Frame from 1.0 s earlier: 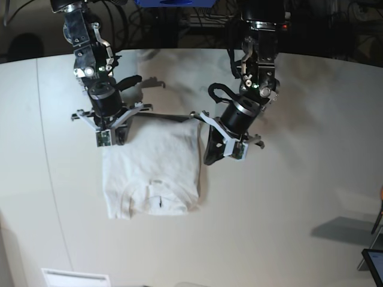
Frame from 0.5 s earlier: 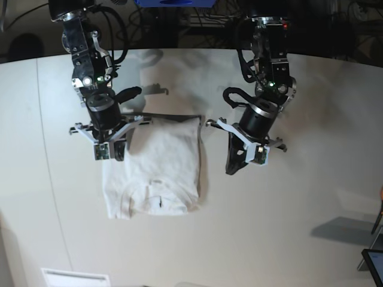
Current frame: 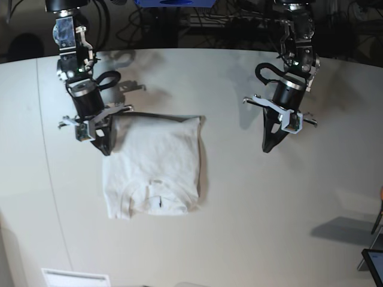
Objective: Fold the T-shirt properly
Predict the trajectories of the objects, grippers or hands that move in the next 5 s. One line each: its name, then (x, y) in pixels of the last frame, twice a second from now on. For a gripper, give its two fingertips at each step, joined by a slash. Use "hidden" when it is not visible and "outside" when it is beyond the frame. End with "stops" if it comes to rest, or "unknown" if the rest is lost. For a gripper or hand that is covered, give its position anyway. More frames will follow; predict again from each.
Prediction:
robot's left gripper: (266, 147)/(266, 147) (266, 143)/(266, 143) (259, 147)/(259, 147) (270, 141)/(270, 141) (269, 139)/(269, 139) (269, 139)/(269, 139) (266, 111)/(266, 111) (261, 66)/(261, 66) (249, 31)/(249, 31) outside (227, 21)/(227, 21)
robot's right gripper: (110, 152)/(110, 152) (95, 148)/(95, 148) (116, 212)/(116, 212) (117, 214)/(117, 214) (114, 200)/(114, 200) (116, 206)/(116, 206) (90, 149)/(90, 150) (91, 97)/(91, 97) (95, 52)/(95, 52) (125, 11)/(124, 11) (120, 13)/(119, 13)

